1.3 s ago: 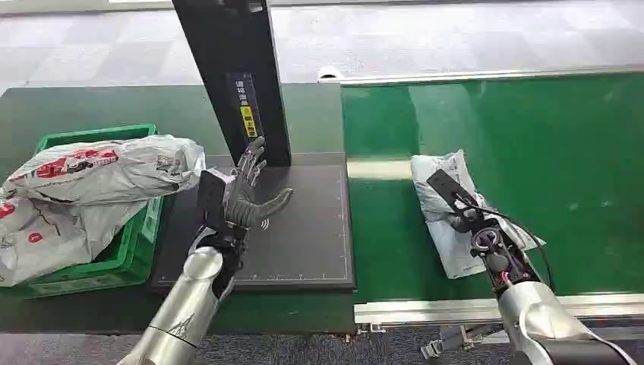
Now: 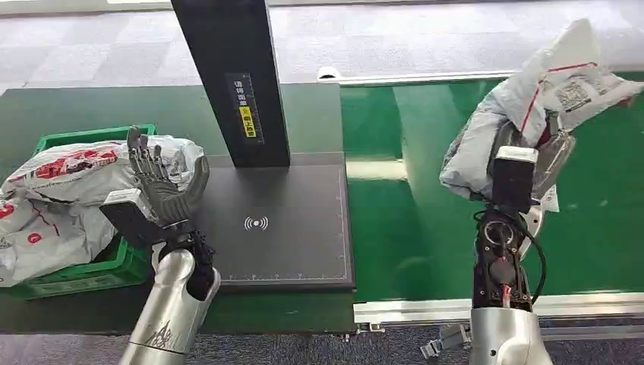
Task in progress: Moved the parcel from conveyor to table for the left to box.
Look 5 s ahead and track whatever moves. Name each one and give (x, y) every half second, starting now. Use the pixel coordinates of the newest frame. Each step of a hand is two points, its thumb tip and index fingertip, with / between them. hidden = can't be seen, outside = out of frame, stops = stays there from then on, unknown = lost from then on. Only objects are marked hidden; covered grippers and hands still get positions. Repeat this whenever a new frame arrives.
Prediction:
white plastic parcel with red print: (531, 119) (366, 175) (309, 222) (307, 229) (309, 231) (307, 230) (304, 228) (301, 226) (284, 199) (244, 175) (116, 169)
left robot hand: (203, 158)/(134, 128) (210, 149)/(141, 116) (217, 148)/(149, 113) (236, 156)/(176, 114) (264, 167)/(216, 114) (285, 186)/(252, 139) (304, 207)/(286, 170) (323, 228)/(320, 201) (290, 193)/(281, 170) (229, 161)/(205, 138) (85, 166)/(20, 166)
right robot hand: (508, 124)/(548, 114) (350, 175)/(361, 149) (292, 213)/(289, 190) (320, 192)/(322, 167) (374, 148)/(390, 114) (381, 143)/(404, 106) (375, 148)/(405, 109) (368, 152)/(405, 111) (367, 156)/(405, 115) (365, 159)/(403, 117) (362, 158)/(399, 118)

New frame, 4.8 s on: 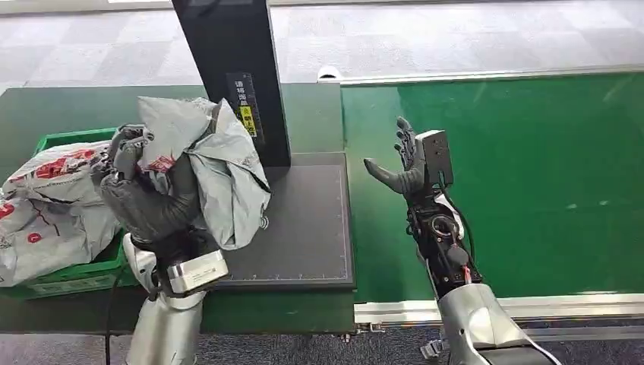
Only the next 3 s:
white plastic parcel with red print: (203, 167) (75, 157) (48, 180) (49, 222) stops
left robot hand: (181, 156)/(144, 131) (43, 157)/(8, 151) (44, 160)/(19, 155) (88, 169)/(49, 168) (113, 160)/(70, 140) (138, 150)/(91, 113) (158, 142)/(108, 91)
right robot hand: (364, 159)/(401, 118) (357, 159)/(393, 117) (352, 163)/(385, 120) (348, 168)/(379, 123) stops

